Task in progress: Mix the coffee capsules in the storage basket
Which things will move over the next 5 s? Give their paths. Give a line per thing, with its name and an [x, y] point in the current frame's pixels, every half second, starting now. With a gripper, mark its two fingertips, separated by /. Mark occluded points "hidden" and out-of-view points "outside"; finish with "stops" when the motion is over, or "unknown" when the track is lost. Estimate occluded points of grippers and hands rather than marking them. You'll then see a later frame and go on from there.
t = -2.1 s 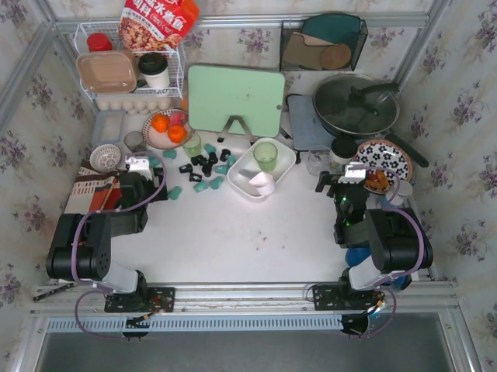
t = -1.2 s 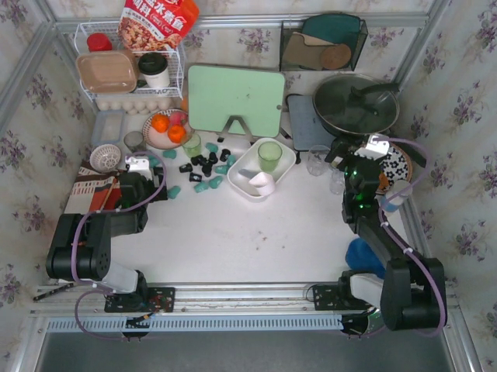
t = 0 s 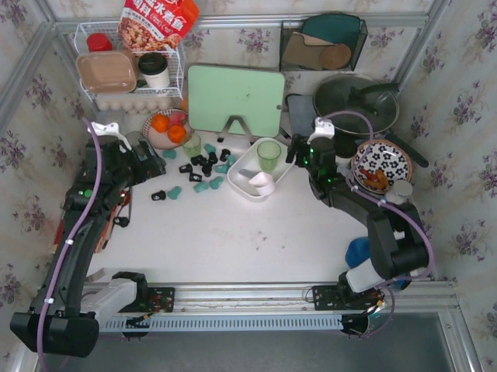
green translucent cup: [269, 156] [267, 156] [267, 155] [268, 153] [275, 152] [309, 157] [343, 162] [362, 171] [363, 175] [364, 179] [359, 177]
clear glass: hidden hidden hidden hidden hidden hidden [339, 181] [339, 181] [334, 179] [330, 177] [329, 177]
robot's right gripper: [288, 147]/[309, 149] [277, 144]/[293, 145] [277, 147]/[290, 146] [279, 146]/[286, 145] [281, 140]/[281, 140] [321, 141]/[321, 141] [361, 163]/[361, 163] [377, 175]/[377, 175] [376, 187]/[376, 187] [378, 182]/[378, 182] [368, 190]/[368, 190]

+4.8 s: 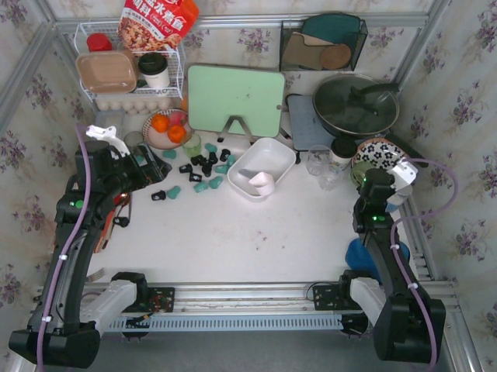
green translucent cup: [363, 176] [352, 178] [345, 180] [345, 179] [346, 179] [346, 179] hidden [346, 180] [351, 189] [343, 193] [340, 192]
white scoop with grey handle: [259, 181] [259, 181] [259, 181] [259, 181] [259, 181] [266, 167] [304, 171] [340, 201] hidden hidden hidden
robot's left gripper: [144, 173]/[169, 165] [144, 173]/[169, 165] [144, 173]/[169, 165] [143, 173]/[168, 165] [144, 173]/[169, 165] [143, 173]/[168, 165] [143, 173]/[168, 165] [141, 173]/[166, 166] [143, 173]/[168, 166] [145, 174]/[170, 166] [160, 175]/[183, 170]
robot's right gripper: [376, 181]/[376, 181] [361, 183]/[364, 185] [352, 165]/[370, 175] [266, 164]/[286, 159] [268, 177]/[277, 174] [274, 168]/[274, 168] [329, 179]/[329, 179] [352, 213]/[352, 213] [358, 226]/[358, 226] [352, 193]/[371, 212] [322, 164]/[345, 169]

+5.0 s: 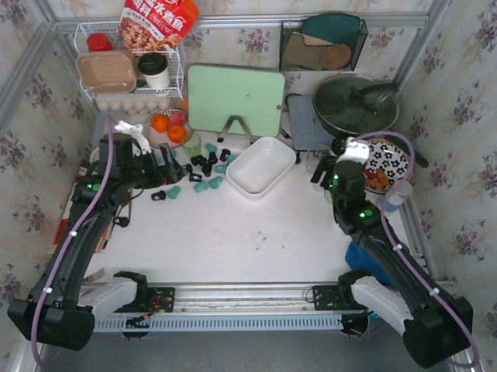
white storage basket: [261, 167] [261, 167] [261, 167] [261, 167] [267, 171] [264, 169] [274, 167] stops
robot's left gripper: [162, 175]/[185, 171] [196, 184]/[218, 190] [227, 161]/[236, 166] [231, 163]/[236, 166] [235, 177]/[235, 177] [245, 189]/[245, 189] [255, 186]/[255, 186] [251, 186]/[256, 185] [229, 175]/[250, 175] [183, 187]/[205, 189] [161, 193]/[182, 191]
robot's right gripper: [318, 165]/[341, 169] [280, 185]/[301, 181] [281, 182]/[302, 180] [280, 181]/[301, 179] [282, 180]/[304, 178] [286, 178]/[309, 177] [289, 178]/[313, 177] [288, 179]/[313, 178] [287, 179]/[312, 179] [284, 182]/[308, 180] [281, 184]/[305, 182]

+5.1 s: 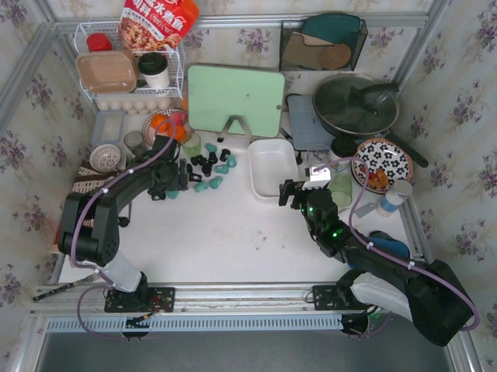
teal coffee capsule: [173, 192] [174, 193] [175, 193] hidden hidden hidden [269, 185] stops
robot's left gripper: [163, 191]/[183, 189] [167, 192]/[183, 191] [171, 195]/[182, 194] [176, 193]/[184, 192] [234, 180]/[243, 182] [269, 169]/[278, 172] [263, 169]/[275, 173] [207, 160]/[235, 164] [138, 196]/[167, 190] [147, 204]/[170, 197] [148, 200]/[166, 193]
robot's right gripper: [281, 184]/[305, 182] [280, 185]/[304, 182] [279, 185]/[303, 182] [280, 184]/[304, 182] [288, 182]/[312, 181] [291, 179]/[315, 179] [288, 180]/[314, 179] [287, 175]/[314, 176] [292, 175]/[320, 178] stops

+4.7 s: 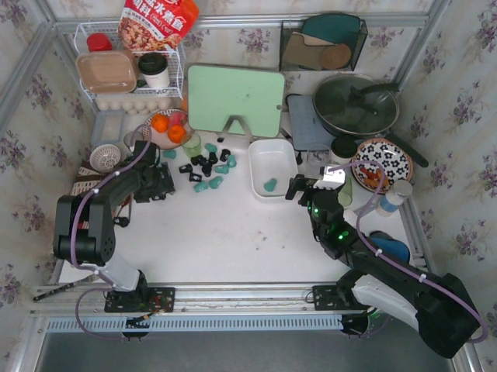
black coffee capsule: [158, 195] [159, 195] [163, 196] [186, 197] [228, 201] [249, 203] [256, 200] [256, 199] hidden hidden hidden
robot's left gripper: [149, 200]/[171, 194] [153, 198]/[169, 192] [156, 197]/[166, 193] [176, 193]/[186, 191] [228, 193]/[236, 201] [249, 201]/[252, 213] [252, 195]/[256, 208] [256, 195]/[260, 208] [246, 181]/[258, 208] [181, 172]/[208, 174] [177, 190]/[202, 187]
robot's right gripper: [292, 178]/[319, 181] [291, 179]/[318, 181] [290, 179]/[317, 181] [288, 180]/[315, 181] [268, 183]/[292, 179] [253, 193]/[269, 186] [250, 198]/[261, 189] [247, 199]/[253, 194] [259, 190]/[265, 187] [280, 172]/[287, 171] [276, 172]/[293, 171]

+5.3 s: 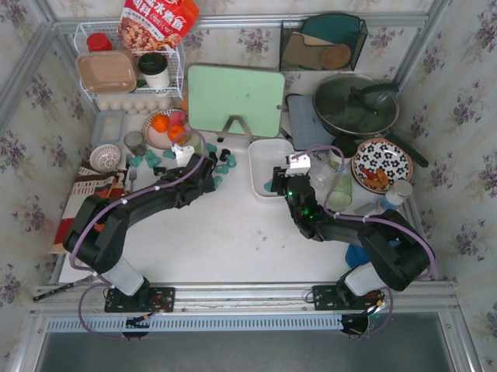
robot's left gripper: [184, 190]/[206, 185] [190, 188]/[208, 182] [192, 190]/[204, 186] [194, 187]/[204, 185] [224, 192]/[233, 200] [245, 188]/[250, 199] [248, 188]/[254, 199] [246, 182]/[256, 200] [218, 171]/[240, 185] [192, 177]/[213, 177] [204, 177]/[225, 176]
robot's right gripper: [274, 172]/[291, 170] [270, 174]/[286, 171] [268, 175]/[285, 172] [267, 176]/[284, 172] [258, 175]/[275, 172] [247, 186]/[260, 180] [243, 190]/[250, 185] [253, 185]/[254, 185] [282, 179]/[288, 179] [276, 175]/[294, 174] [273, 177]/[292, 175]

